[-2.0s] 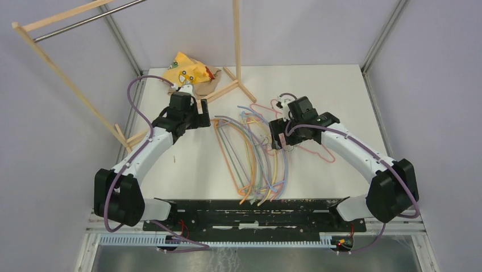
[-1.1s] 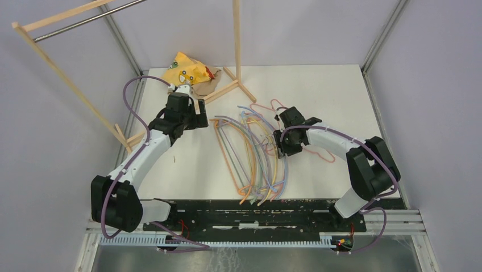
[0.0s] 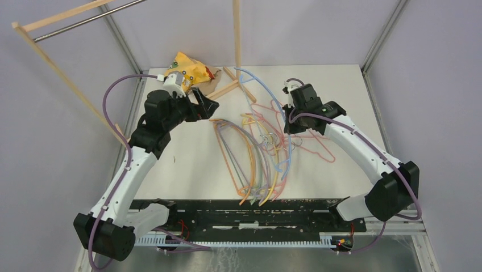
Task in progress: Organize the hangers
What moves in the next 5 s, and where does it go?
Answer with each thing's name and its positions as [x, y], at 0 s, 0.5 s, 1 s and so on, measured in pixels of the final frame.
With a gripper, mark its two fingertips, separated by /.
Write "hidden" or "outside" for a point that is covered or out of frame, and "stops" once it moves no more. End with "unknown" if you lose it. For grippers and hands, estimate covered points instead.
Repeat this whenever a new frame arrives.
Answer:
blue plastic hanger: [267, 122] [245, 87] [236, 81] [235, 79] [240, 75] [242, 77] [240, 77] [236, 77] [210, 76] [183, 70] [189, 45]
robot's left gripper: [200, 106]/[218, 103] [216, 109]/[231, 108] [236, 118]/[254, 118] [244, 125]/[265, 127] [242, 118]/[263, 119] [238, 109]/[260, 110] [247, 118]/[268, 120] [254, 118]/[257, 118] [240, 126]/[242, 126] [230, 92]/[230, 92] [239, 53]/[239, 53]
robot's right gripper: [286, 130]/[286, 130] [261, 99]/[261, 99] [248, 95]/[248, 95] [250, 97]/[250, 97] [254, 93]/[254, 93] [257, 96]/[257, 96] [256, 96]/[256, 96] [256, 97]/[256, 97] [260, 98]/[282, 94] [292, 93]/[318, 92] [296, 93]/[322, 91]

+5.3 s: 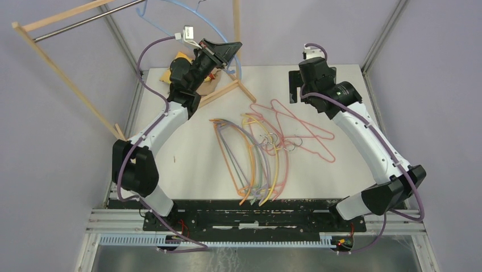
blue plastic hanger: [194, 32] [197, 22] [203, 18] [215, 13] [226, 11] [229, 12] [235, 16] [238, 16] [236, 16] [237, 17] [233, 16]
robot's left gripper: [240, 43]/[240, 43] [238, 28]/[238, 28] [242, 27]/[243, 27] [254, 28]/[254, 27] [255, 37]/[258, 32] [246, 43]/[254, 34] [222, 39]/[230, 30] [200, 60]/[215, 53] [193, 90]/[210, 84] [192, 95]/[209, 88] [192, 98]/[209, 91]
robot's right gripper: [297, 94]/[322, 92] [299, 92]/[323, 91] [303, 91]/[327, 91] [305, 91]/[329, 91] [304, 91]/[329, 91] [302, 94]/[327, 94] [299, 98]/[323, 98] [288, 128]/[303, 127] [260, 149]/[269, 147] [260, 160]/[266, 160] [266, 155]/[266, 155]

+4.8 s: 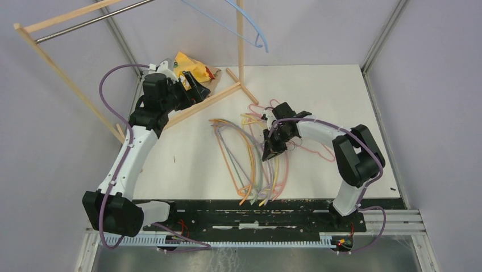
blue plastic hanger: [230, 15] [239, 17] [226, 14] [222, 14] [221, 14] [226, 13] [231, 13] [227, 14] [231, 14] [227, 14] [235, 14]
purple plastic hanger: [246, 159] [249, 129] [240, 104] [232, 97] [225, 92] [212, 97] [195, 88] [187, 56] [187, 34] [191, 24] [201, 20]
robot's left gripper: [192, 98]/[209, 91] [195, 99]/[212, 93] [225, 107]/[241, 104] [236, 119]/[254, 117] [242, 119]/[256, 118] [249, 120]/[250, 120] [231, 115]/[232, 114] [225, 65]/[226, 65] [229, 48]/[230, 48] [227, 33]/[228, 33] [237, 30]/[238, 29]
robot's right gripper: [264, 159]/[264, 159] [266, 132]/[266, 132] [258, 110]/[258, 110] [251, 99]/[251, 99] [245, 102]/[245, 102] [241, 103]/[245, 103] [271, 106]/[293, 101] [276, 108]/[300, 101] [280, 101]/[304, 94] [283, 96]/[307, 90] [286, 95]/[310, 90]

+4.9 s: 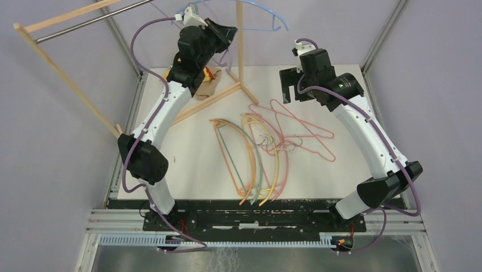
purple plastic hanger: [198, 20] [215, 20] [206, 21] [213, 26] [211, 24] [215, 28] [211, 24] [217, 25] [214, 27] stops
orange plastic hanger: [236, 158] [236, 158] [236, 158] [236, 158] [236, 158] [236, 158] [222, 115] [221, 113] [195, 118] [165, 78] [187, 47]
robot's left gripper: [235, 29]/[236, 29] [233, 39]/[247, 28] [219, 50]/[234, 40] [206, 102]/[224, 95] [205, 118]/[223, 112] [210, 129]/[227, 125] [226, 139]/[245, 139] [242, 139]/[242, 139] [219, 145]/[219, 145] [201, 86]/[202, 86] [222, 55]/[222, 55]
robot's right gripper: [285, 95]/[309, 90] [286, 97]/[310, 92] [275, 115]/[292, 111] [255, 149]/[263, 148] [248, 157]/[254, 156] [250, 157]/[251, 157] [239, 119]/[239, 119] [238, 118]/[238, 118] [256, 125]/[275, 120] [279, 132]/[300, 125] [284, 126]/[305, 120]

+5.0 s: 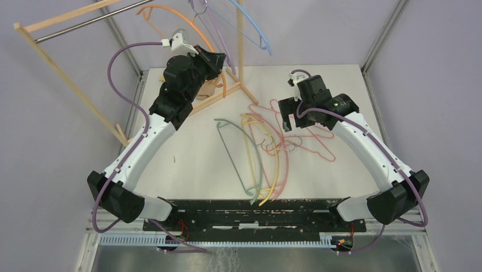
blue plastic hanger: [236, 18] [235, 18] [236, 17] [244, 15] [249, 16] [247, 16] stops
purple plastic hanger: [214, 29] [215, 29] [216, 25] [234, 19] [242, 18] [241, 18] stops
orange plastic hanger: [188, 45] [187, 31] [194, 23] [215, 17] [227, 17] [234, 20] [228, 20] [230, 20] stops
green plastic hanger: [242, 158] [242, 158] [242, 158] [242, 158] [242, 158] [242, 158] [242, 158] [241, 154] [241, 150] [233, 125] [231, 115]
robot's left gripper: [223, 54]/[223, 54] [216, 38]/[216, 38] [220, 34]/[220, 34] [237, 28]/[238, 28] [243, 32]/[249, 28] [232, 34]/[245, 24] [216, 72]/[230, 66] [212, 125]/[227, 120] [223, 136]/[239, 134] [233, 143]/[250, 144] [239, 139]/[255, 140]
robot's right gripper: [284, 126]/[306, 120] [282, 122]/[303, 117] [285, 118]/[306, 114] [286, 117]/[307, 114] [287, 116]/[308, 114] [283, 119]/[303, 117] [261, 139]/[276, 136] [253, 159]/[263, 157] [258, 161]/[258, 161] [248, 128]/[248, 128] [249, 126]/[249, 126]

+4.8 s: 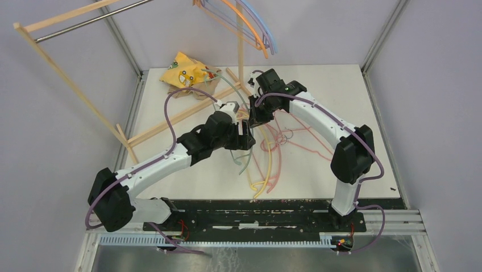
green plastic hanger: [233, 119] [227, 108] [212, 103] [200, 78] [203, 50] [205, 31] [208, 24] [215, 20] [222, 18] [227, 20] [228, 21]
robot's left gripper: [237, 139]/[254, 141] [252, 137]/[253, 137] [231, 143]/[232, 143] [227, 79]/[227, 79] [236, 49]/[237, 49] [235, 33]/[236, 33] [232, 26]/[232, 25] [233, 22]/[233, 22] [233, 31]/[246, 20] [212, 38]/[229, 26] [213, 96]/[229, 90]
robot's right gripper: [249, 127]/[249, 127] [244, 121]/[244, 121] [260, 132]/[276, 128] [285, 130]/[307, 125] [288, 122]/[310, 118] [289, 119]/[310, 115] [288, 115]/[310, 112] [288, 115]/[309, 112] [288, 115]/[309, 113] [285, 121]/[303, 119] [268, 144]/[280, 142]

